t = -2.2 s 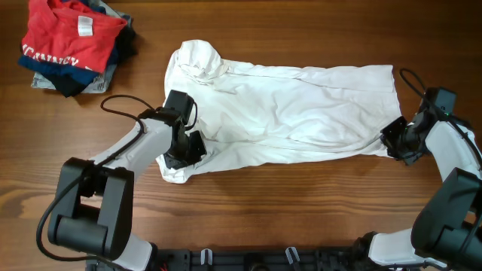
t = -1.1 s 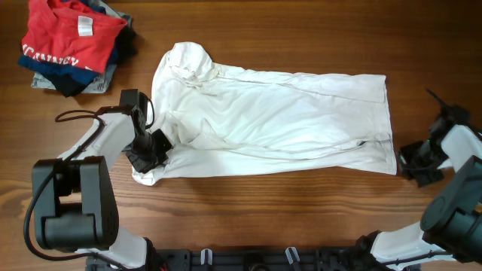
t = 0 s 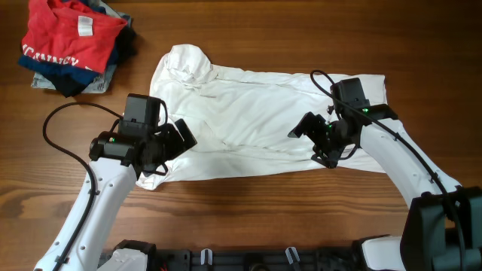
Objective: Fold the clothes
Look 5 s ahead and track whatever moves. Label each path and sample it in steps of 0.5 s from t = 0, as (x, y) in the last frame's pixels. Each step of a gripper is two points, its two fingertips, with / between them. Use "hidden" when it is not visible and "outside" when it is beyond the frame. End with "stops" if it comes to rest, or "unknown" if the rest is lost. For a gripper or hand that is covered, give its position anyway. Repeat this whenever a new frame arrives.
robot's left gripper: (161, 158)/(192, 138) (161, 159)/(192, 138) (161, 160)/(192, 140) (161, 161)/(192, 141) (161, 161)/(192, 141) (172, 157)/(199, 140) (192, 145)/(207, 132) (199, 145)/(202, 142) (191, 118)/(203, 106) (166, 164)/(193, 144) (173, 155)/(180, 151)
robot's right gripper: (290, 136)/(311, 157) (282, 138)/(305, 158) (280, 142)/(302, 161) (288, 144)/(297, 153) (297, 133)/(297, 133) (308, 102)/(337, 117) (305, 116)/(334, 131) (305, 119)/(335, 134) (306, 120)/(334, 133) (351, 142)/(369, 154) (367, 164)/(369, 166)

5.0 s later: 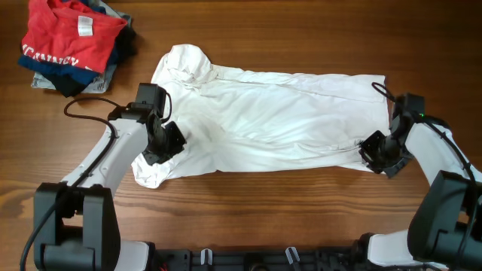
robot's left gripper: (173, 155)/(180, 151) (170, 155)/(179, 150) (160, 157)/(162, 156) (146, 154)/(146, 154) (180, 81)/(207, 64) (195, 80)/(213, 63) (198, 80)/(211, 61) (199, 76)/(210, 58) (203, 76)/(203, 76) stops
robot's right gripper: (365, 163)/(367, 166) (380, 164)/(381, 166) (390, 169)/(390, 170) (415, 165)/(415, 165) (348, 72)/(373, 92) (321, 88)/(352, 102) (322, 89)/(352, 103) (325, 92)/(357, 106) (393, 74)/(417, 99) (372, 92)/(384, 110) (373, 101)/(382, 116)

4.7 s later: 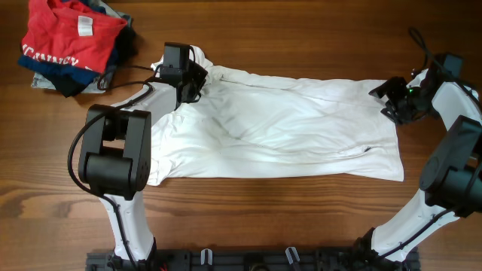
white t-shirt: (266, 125) (266, 125) (266, 125) (266, 125) (264, 128) (263, 137) stops
robot's left gripper: (203, 78)/(203, 77) (202, 78)/(203, 77) (202, 78)/(203, 77) (202, 68)/(202, 68) (194, 85)/(194, 85) (161, 129)/(161, 129) (148, 156)/(179, 133) (150, 151)/(181, 128) stops
robot's right gripper: (371, 94)/(382, 110) (376, 100)/(385, 115) (371, 99)/(377, 109) (378, 106)/(378, 106) (387, 99)/(387, 99) (400, 110)/(400, 111) (379, 100)/(393, 120) (361, 99)/(381, 116) (361, 108)/(372, 117) (358, 117)/(368, 126) (365, 121)/(365, 121)

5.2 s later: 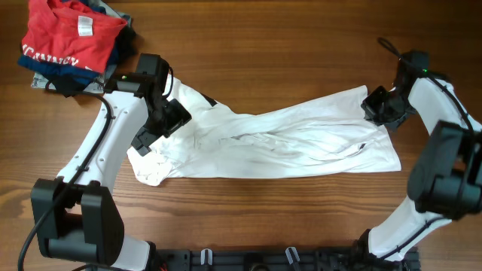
robot's left gripper: (151, 148)/(182, 126) (151, 148)/(182, 126) (151, 147)/(182, 125) (151, 146)/(182, 125) (151, 146)/(182, 125) (151, 146)/(182, 125) (168, 136)/(196, 121) (196, 147)/(204, 143) (172, 159)/(178, 155) (145, 154)/(178, 133) (145, 154)/(178, 133)
robot's right gripper: (368, 118)/(368, 118) (395, 124)/(395, 124) (350, 121)/(364, 136) (351, 117)/(360, 129) (356, 129)/(356, 129) (377, 143)/(377, 143) (352, 117)/(360, 123) (346, 140)/(346, 140) (357, 138)/(357, 138) (388, 104)/(411, 132) (406, 108)/(428, 130)

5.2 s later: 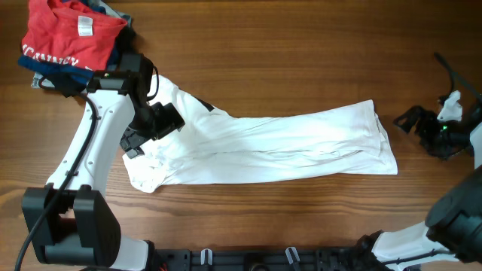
robot's right gripper: (396, 122)/(420, 141) (374, 133)/(385, 148) (358, 145)/(358, 146) (415, 135)/(415, 136) (381, 135)/(382, 135) (341, 145)/(342, 145) (310, 150)/(333, 152) (336, 124)/(369, 131) (309, 130)/(331, 137) (304, 111)/(327, 120) (309, 144)/(337, 151)

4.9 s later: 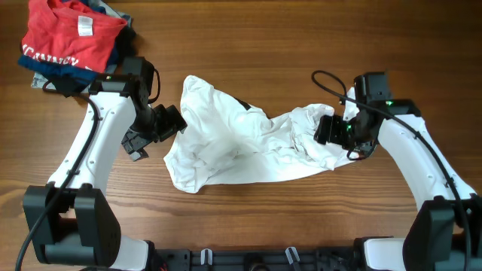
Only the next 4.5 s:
white t-shirt: (255, 143) (255, 143) (255, 143) (255, 141) (255, 139) (268, 139) (284, 140) (288, 142) stops
robot's right gripper: (316, 137)/(345, 144) (292, 154)/(311, 158) (313, 120)/(328, 124) (292, 92)/(309, 97) (319, 126)/(321, 126) (326, 137)/(326, 138) (362, 144)/(362, 144) (370, 116)/(372, 118) (352, 109)/(357, 113) (351, 115)/(354, 116)

